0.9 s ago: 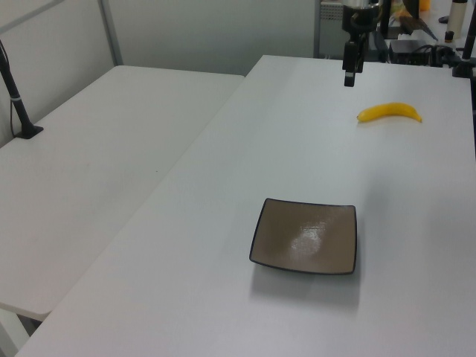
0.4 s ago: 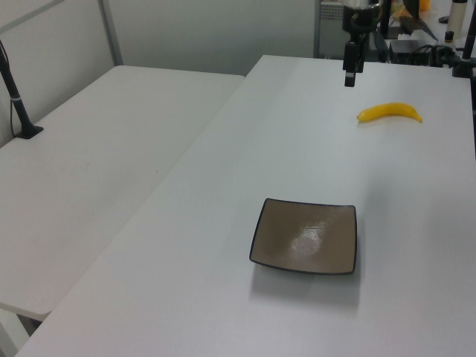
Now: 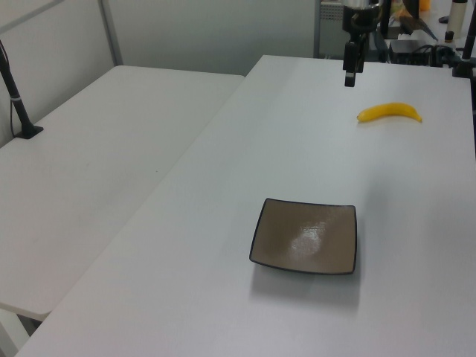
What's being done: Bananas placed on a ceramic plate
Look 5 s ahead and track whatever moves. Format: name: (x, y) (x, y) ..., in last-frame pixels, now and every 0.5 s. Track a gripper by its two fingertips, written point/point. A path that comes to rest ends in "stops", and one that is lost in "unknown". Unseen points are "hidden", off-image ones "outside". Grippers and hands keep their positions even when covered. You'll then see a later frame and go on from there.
yellow banana: (390, 111) (390, 111) (390, 111) (390, 111) (390, 111) (390, 111) (388, 111) (388, 112) (385, 108) (375, 106) (345, 119)
gripper: (358, 73)/(350, 87) (361, 73)/(356, 90) (369, 59)/(366, 76) (381, 63)/(380, 79) (385, 78)/(386, 94) (389, 92)/(392, 108) (390, 105)/(392, 115) (390, 109)/(392, 114) (390, 107)/(391, 112) (379, 107)/(380, 110) (351, 121)/(351, 125)

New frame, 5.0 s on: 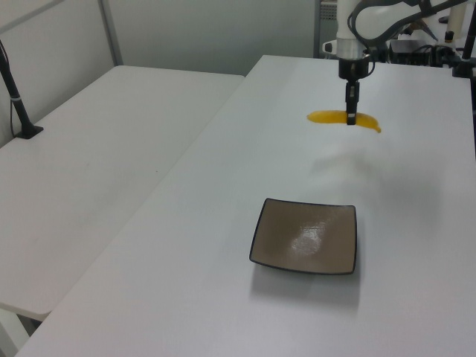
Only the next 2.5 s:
yellow banana: (344, 119) (322, 136) (306, 163) (290, 210) (297, 225) (294, 234)
gripper: (351, 121)/(351, 125) (329, 138)/(329, 143) (316, 166)/(314, 171) (300, 201)/(296, 208) (296, 191)/(286, 207) (312, 173)/(311, 194)

